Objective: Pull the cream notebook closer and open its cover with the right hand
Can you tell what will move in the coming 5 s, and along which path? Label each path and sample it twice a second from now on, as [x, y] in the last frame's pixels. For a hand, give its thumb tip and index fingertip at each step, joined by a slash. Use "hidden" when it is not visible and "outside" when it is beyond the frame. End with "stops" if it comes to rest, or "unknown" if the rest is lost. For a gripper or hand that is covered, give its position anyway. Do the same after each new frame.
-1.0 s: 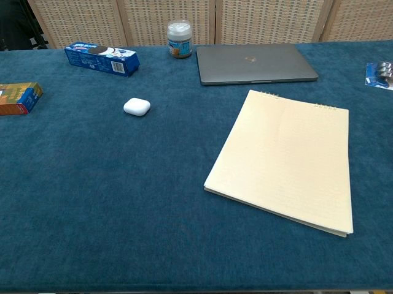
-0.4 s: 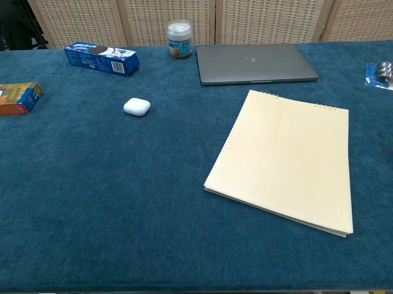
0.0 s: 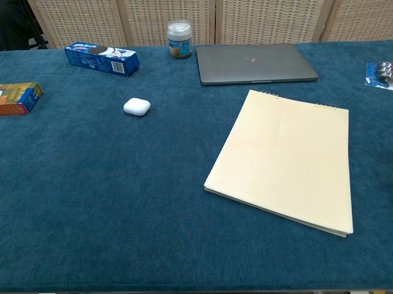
cream spiral notebook: [287, 158] [287, 158] [287, 158] [287, 158] [287, 158] [287, 158] [287, 157] [287, 157] [285, 156] [282, 156] [286, 170]
right robot hand: outside [392, 197]/[357, 159] [373, 227]/[350, 192] [363, 224]/[345, 200] [356, 233]/[339, 210] [348, 239]/[330, 218] [336, 224]/[323, 206] [333, 217]/[322, 198] [324, 211]/[324, 200] [315, 213]/[316, 202] [327, 227]/[327, 216]

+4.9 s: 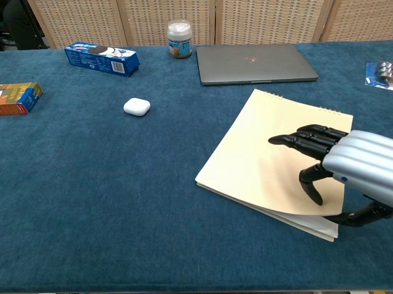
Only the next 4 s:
cream spiral notebook: [284, 160] [293, 198] [302, 226] [299, 231] [281, 199] [277, 165] [292, 156] [289, 173] [289, 173]
right robot hand: [320, 216]/[321, 205] [346, 258]/[343, 249] [372, 293]/[374, 293] [366, 293]/[368, 283] [317, 167]/[321, 156] [319, 60]/[326, 49] [381, 19]/[390, 14] [369, 32]/[392, 9] [380, 54]/[392, 31]

